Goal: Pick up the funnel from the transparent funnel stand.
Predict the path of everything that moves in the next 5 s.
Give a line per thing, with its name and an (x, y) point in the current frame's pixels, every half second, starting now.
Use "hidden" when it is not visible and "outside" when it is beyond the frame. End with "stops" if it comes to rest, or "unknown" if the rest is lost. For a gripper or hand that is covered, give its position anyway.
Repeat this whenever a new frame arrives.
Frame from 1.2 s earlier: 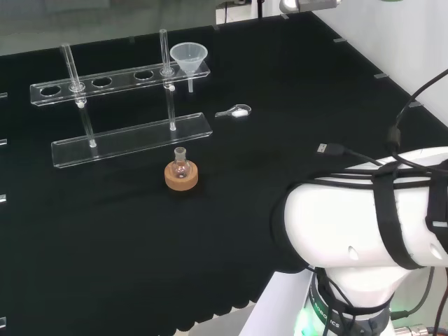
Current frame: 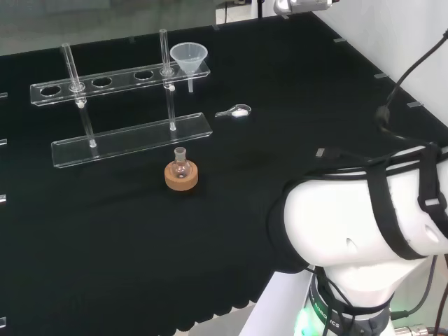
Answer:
robot's hand: outside outside outside outside (184, 1) (177, 33) (175, 43) (175, 49) (175, 52) stops

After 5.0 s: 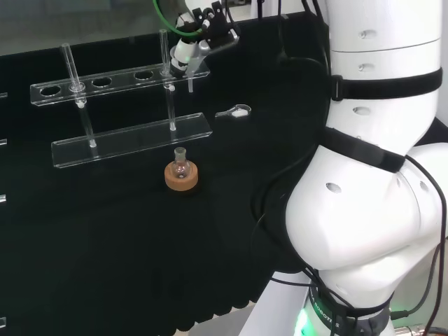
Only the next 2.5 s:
translucent plastic funnel: (189, 60) (189, 60) (188, 60) (187, 54) (186, 35) (187, 23)
robot's hand: (178, 55) (180, 57) (182, 56) (188, 53) (188, 31) (192, 16)

